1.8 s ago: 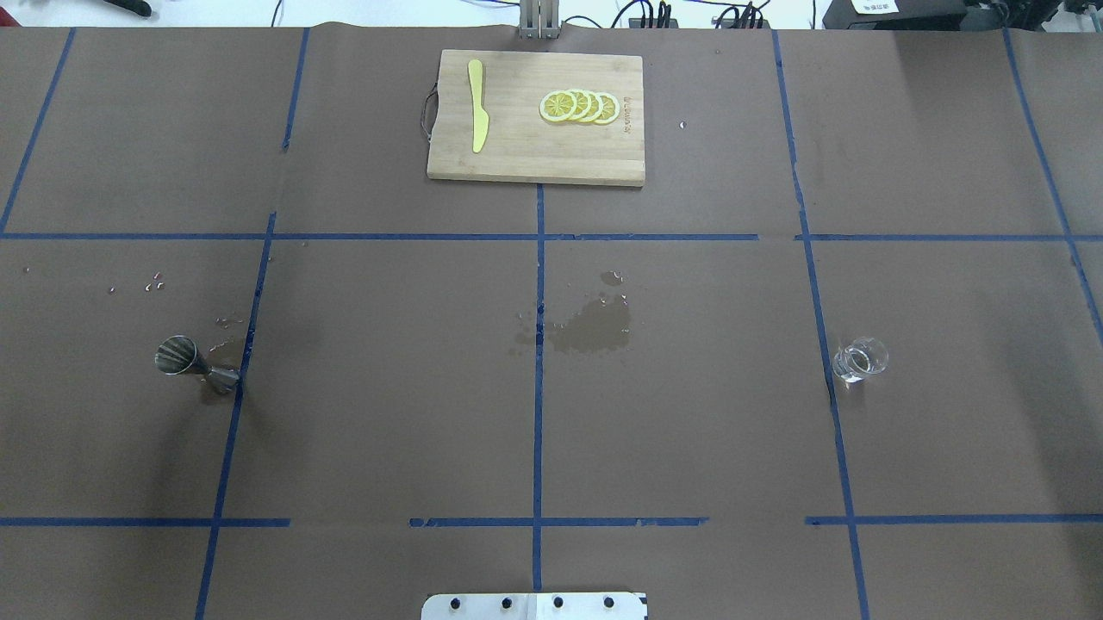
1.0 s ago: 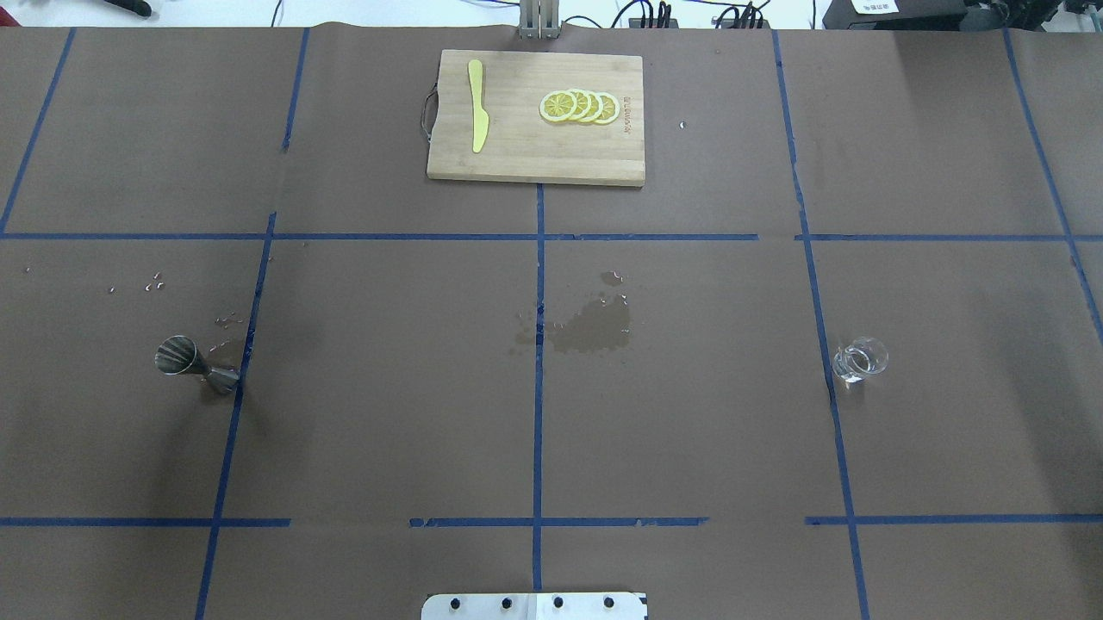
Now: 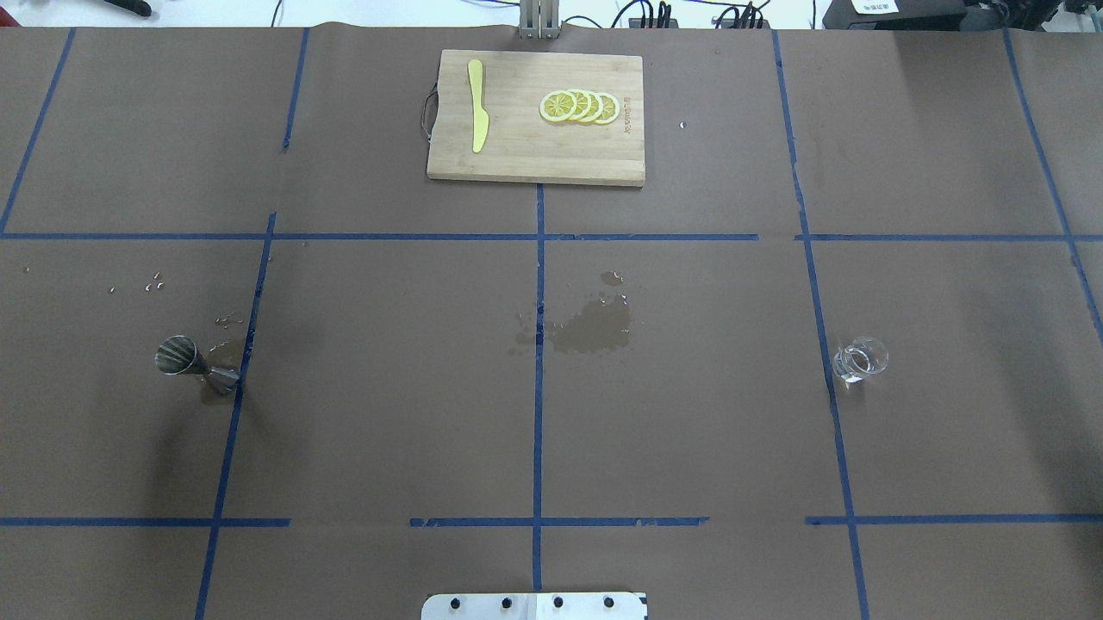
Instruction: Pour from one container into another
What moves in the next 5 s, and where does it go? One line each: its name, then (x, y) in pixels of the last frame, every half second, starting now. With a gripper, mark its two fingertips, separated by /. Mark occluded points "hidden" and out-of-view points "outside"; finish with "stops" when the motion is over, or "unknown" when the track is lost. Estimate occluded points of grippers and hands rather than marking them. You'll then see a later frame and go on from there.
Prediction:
robot's left gripper: outside outside (44, 202)/(97, 217) (105, 246)/(166, 257) (122, 284)/(189, 294) (133, 326)/(200, 335) (147, 350)/(213, 359) (167, 359)/(229, 368) (185, 357)/(224, 363) (194, 357)/(216, 361) (195, 358)/(217, 361)

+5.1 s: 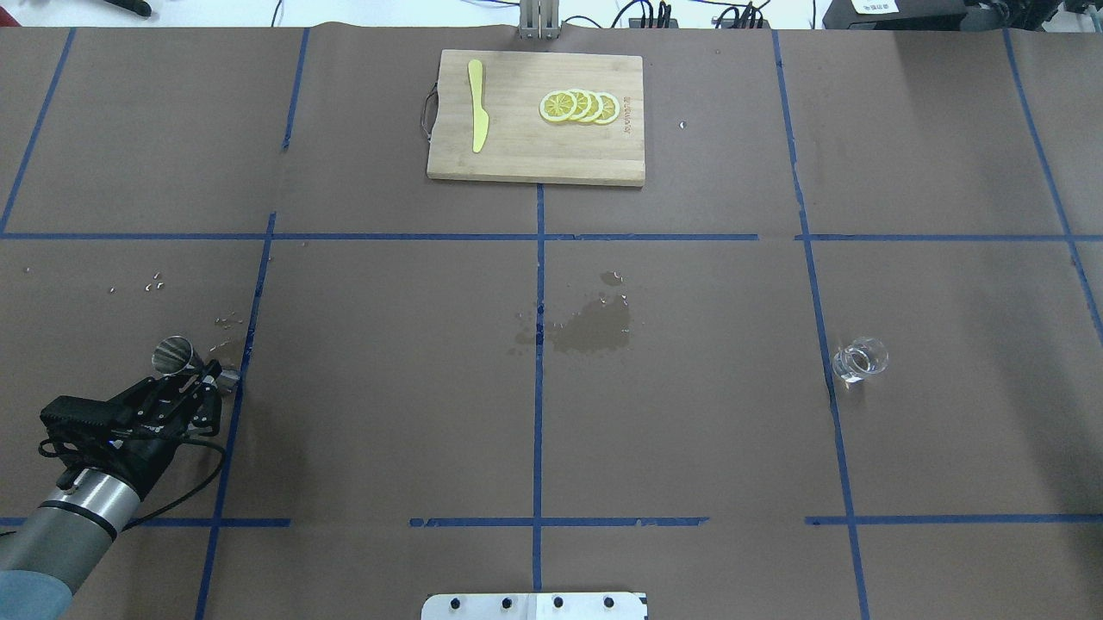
steel jigger: (193, 365) (194, 365) (193, 361) (187, 357) (176, 362) (186, 363) (206, 352) (288, 333) (428, 286) (510, 276) (537, 281)
robot's left gripper: (196, 359)/(218, 363) (198, 361)/(219, 364) (204, 360)/(218, 362) (191, 350)/(205, 354) (183, 356)/(197, 364) (205, 358)/(214, 372) (227, 355)/(230, 371) (333, 325)/(335, 342) (448, 284)/(450, 299) (515, 283)/(517, 299) (539, 294)/(542, 310)
robot's right gripper: outside outside outside outside outside outside outside outside outside (1061, 275)/outside (948, 311)/(1019, 308)

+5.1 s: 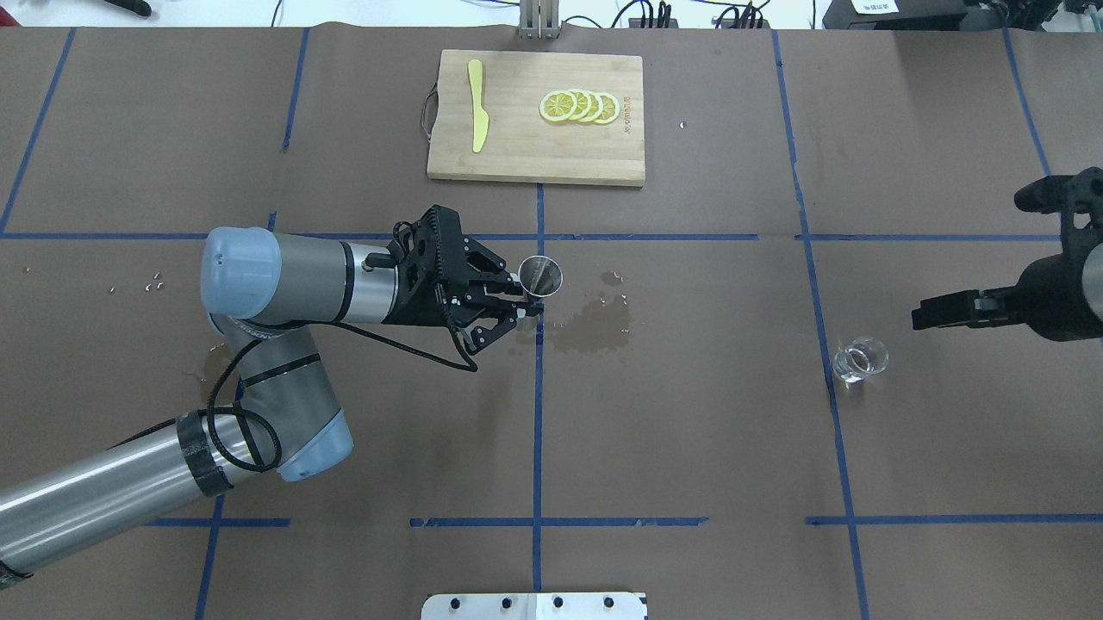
small clear glass cup: (860, 362) (860, 362) (860, 362) (860, 362) (860, 362) (860, 362) (861, 362) (868, 361) (864, 358) (858, 354) (839, 346)
robot's right gripper: (915, 322)/(986, 319) (877, 352)/(948, 346) (856, 371)/(928, 364) (847, 369)/(916, 362) (843, 357)/(911, 352) (828, 361)/(894, 358) (829, 364)/(895, 360) (840, 359)/(883, 357) (840, 356)/(875, 354) (834, 353)/(870, 349) (816, 347)/(853, 336)

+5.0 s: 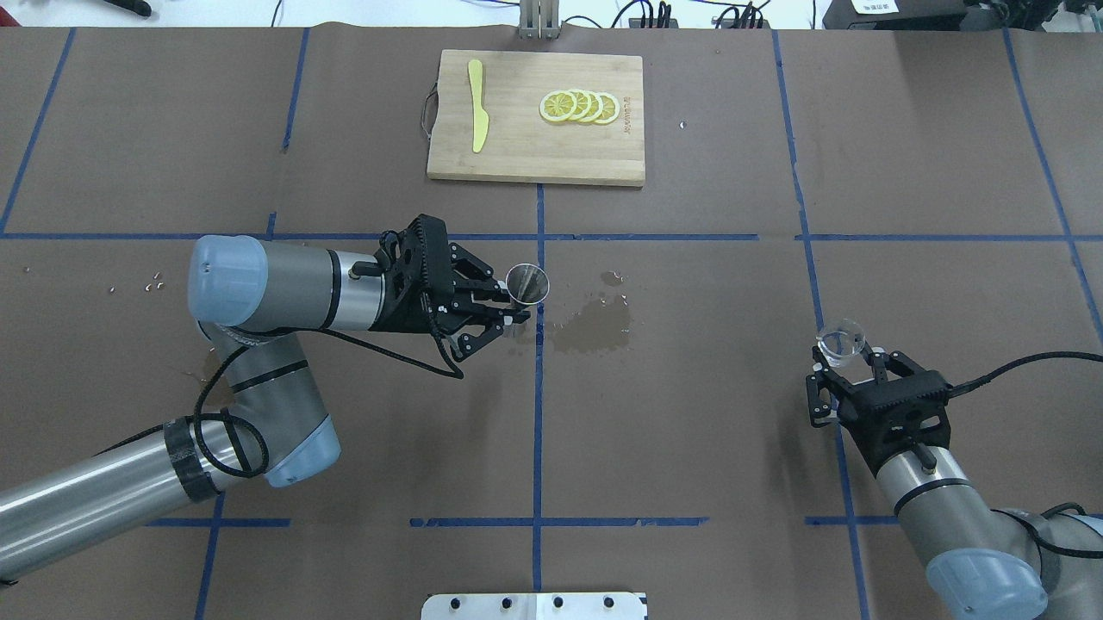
small clear glass cup: (839, 346) (785, 320) (728, 306) (654, 293) (605, 283) (584, 276) (578, 265) (572, 261) (566, 259) (559, 261) (556, 260)
robot's right gripper: (816, 347)/(852, 336) (768, 325)/(804, 309) (712, 319)/(748, 300) (632, 306)/(669, 284) (592, 305)/(629, 282) (579, 296)/(614, 271) (573, 282)/(607, 256) (571, 276)/(603, 248) (566, 273)/(595, 244) (560, 276)/(585, 246) (564, 272)/(583, 239)

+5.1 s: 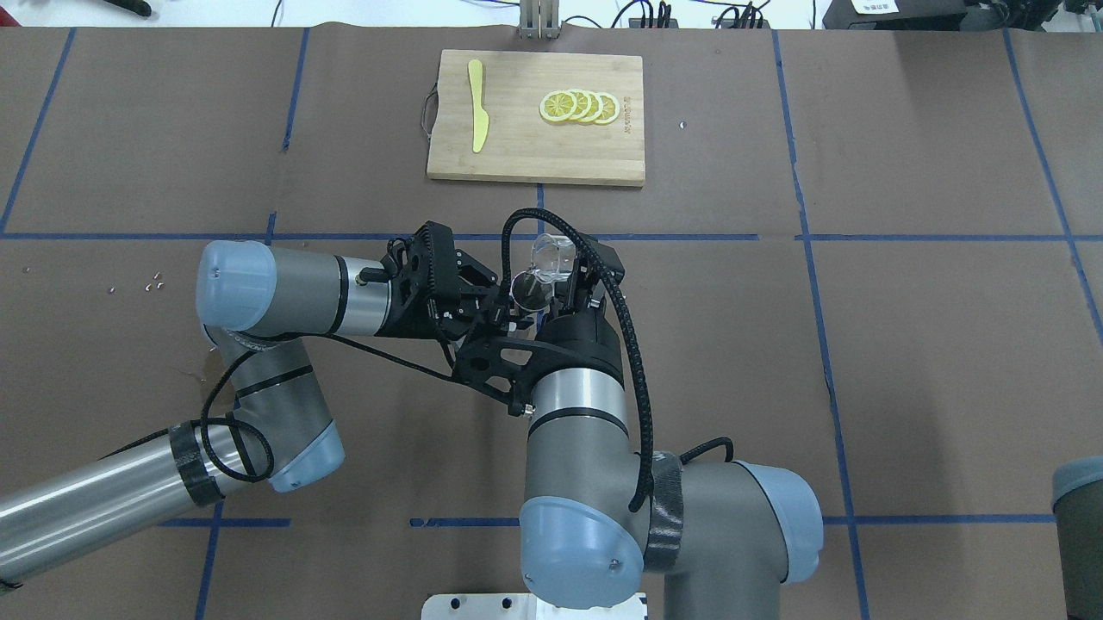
small clear glass cup: (555, 260) (557, 260) (557, 260) (557, 260) (557, 261) (556, 260) (555, 259) (558, 258) (563, 257) (588, 249) (644, 250)
robot's right gripper: (565, 271)/(583, 238) (570, 270)/(585, 236) (571, 270)/(585, 236) (571, 270)/(585, 236) (573, 271)/(584, 237) (575, 272)/(584, 237) (574, 272)/(583, 237) (557, 271)/(579, 237) (558, 273)/(592, 245) (583, 260)/(619, 235) (629, 262)/(666, 239)

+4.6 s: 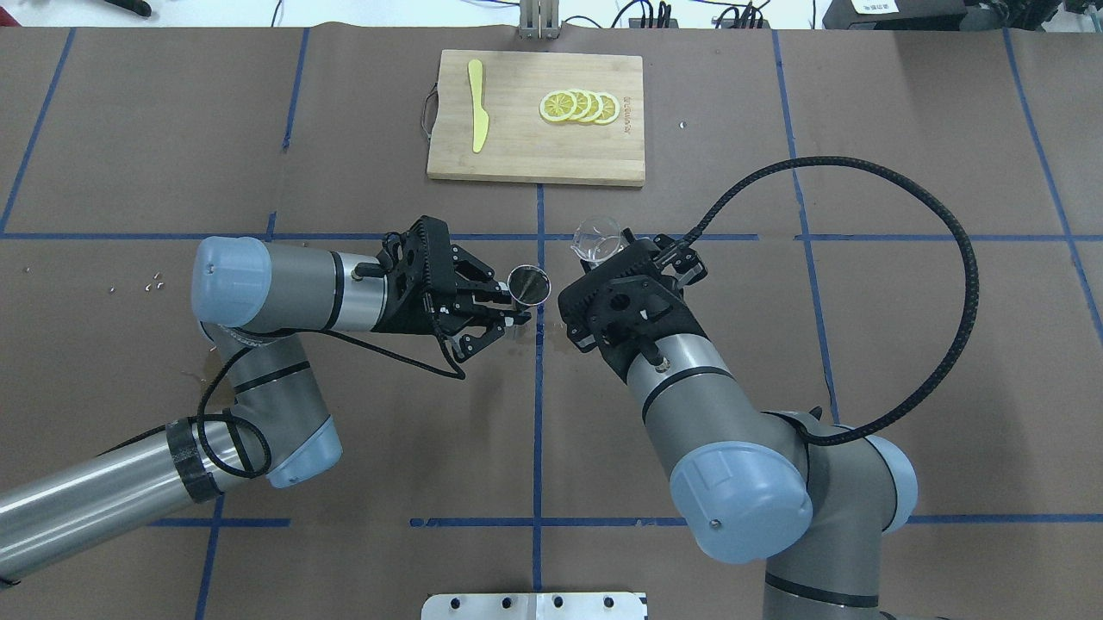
steel jigger: (527, 293) (524, 287) (459, 282) (386, 277) (294, 267) (210, 261) (186, 285) (176, 319) (168, 346) (165, 365) (165, 370)
small clear glass cup: (598, 246) (654, 251) (666, 252) (673, 253) stops
robot's left gripper: (527, 303)/(530, 318) (525, 298)/(529, 313) (498, 281)/(502, 296) (414, 278)/(417, 294) (305, 281)/(310, 296) (218, 260)/(227, 271) (200, 285)/(211, 294) (183, 316)/(196, 324) (182, 346)/(196, 351) (174, 361)/(188, 366) (177, 365)/(191, 370)
robot's right gripper: (589, 260)/(626, 235) (638, 262)/(675, 240) (655, 263)/(692, 241) stops

